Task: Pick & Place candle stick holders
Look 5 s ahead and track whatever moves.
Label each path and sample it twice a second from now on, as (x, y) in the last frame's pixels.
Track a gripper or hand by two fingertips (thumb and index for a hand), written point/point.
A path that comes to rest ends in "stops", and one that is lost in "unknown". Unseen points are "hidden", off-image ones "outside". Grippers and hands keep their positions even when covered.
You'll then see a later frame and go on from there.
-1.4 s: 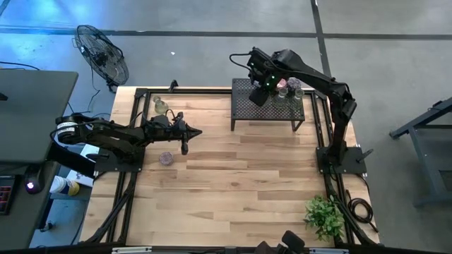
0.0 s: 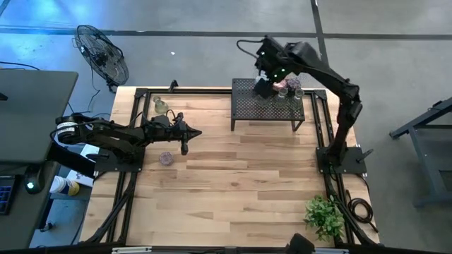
mauve patterned candle tin: (166, 158) (166, 158) (166, 158) hidden (166, 158) (166, 158) (167, 158) hidden hidden hidden (243, 83)
robot's left gripper: (202, 132)/(202, 133) (201, 136)/(201, 136) (199, 131)/(199, 131) (175, 159)/(175, 161) (157, 155)/(168, 165) (160, 153)/(172, 162) (162, 154)/(173, 163) (168, 152)/(175, 161) (189, 116)/(197, 124) (223, 84)/(230, 93) (237, 79)/(244, 88)
robot's right gripper: (261, 87)/(268, 78) (247, 106)/(247, 105) (249, 133)/(249, 133) (255, 143)/(255, 143) stops

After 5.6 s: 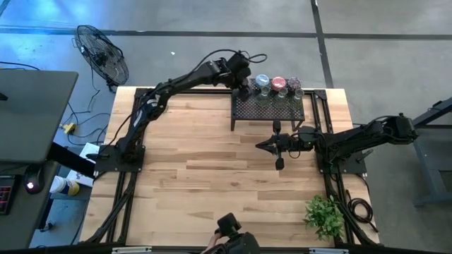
human hand: (222, 246)/(220, 233) (227, 238)/(218, 229) (223, 243)/(217, 228) (213, 251)/(210, 243) outside outside outside outside outside outside outside
robot's left gripper: (240, 80)/(247, 89) (238, 80)/(246, 91) (237, 79)/(246, 90) (232, 75)/(237, 84) (221, 92)/(222, 93) (192, 107)/(193, 107) (166, 108)/(166, 108) (155, 97)/(163, 100) (152, 96)/(163, 101) (152, 97)/(162, 102) (159, 102)/(166, 106)

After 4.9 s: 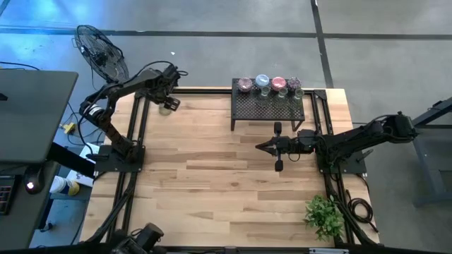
clear glass candlestick holder: (164, 107) (173, 110) (174, 110) (176, 108) (203, 102) (217, 101) (230, 100) (244, 99) (241, 100) (238, 101) (237, 101)
robot's left gripper: (156, 101)/(165, 105) (167, 104)/(174, 109) (170, 103)/(176, 108) (172, 102)/(177, 106) (195, 92)/(199, 98) (231, 91)/(234, 99) (239, 92)/(241, 99) (238, 90)/(241, 97) (239, 89)/(242, 97) (241, 87)/(244, 96) (235, 80)/(238, 87)

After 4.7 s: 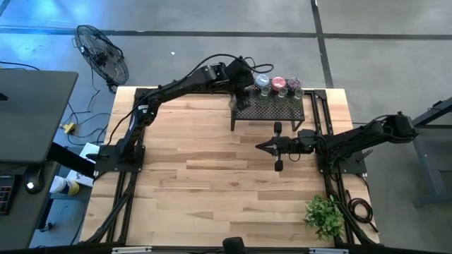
clear glass candlestick holder: (237, 102) (237, 100) (237, 99) (237, 99) (239, 99) (242, 98) stops
robot's left gripper: (245, 84)/(248, 93) (225, 91)/(225, 92) (225, 105)/(225, 106) (229, 102)/(229, 102) (235, 103)/(235, 103) (239, 102)/(239, 102) (239, 100)/(239, 100) (240, 98)/(240, 98) (233, 121)/(233, 121) (207, 130)/(207, 130) (191, 133)/(191, 133)
robot's right gripper: (255, 147)/(255, 146) (256, 148)/(256, 148) (256, 149)/(256, 149) (256, 149)/(256, 149) (256, 149)/(256, 149) (256, 149)/(256, 149) (256, 149)/(256, 149) (256, 149)/(256, 149) (256, 146)/(256, 146) (270, 141)/(270, 141) (285, 127)/(285, 127)

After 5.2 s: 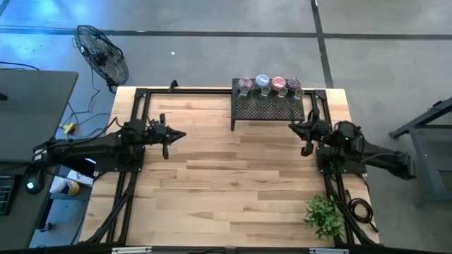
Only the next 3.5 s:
robot's left gripper: (186, 133)/(186, 133) (176, 125)/(176, 125) (174, 122)/(174, 122) (175, 123)/(175, 123) (174, 121)/(174, 121) (172, 116)/(172, 116) stops

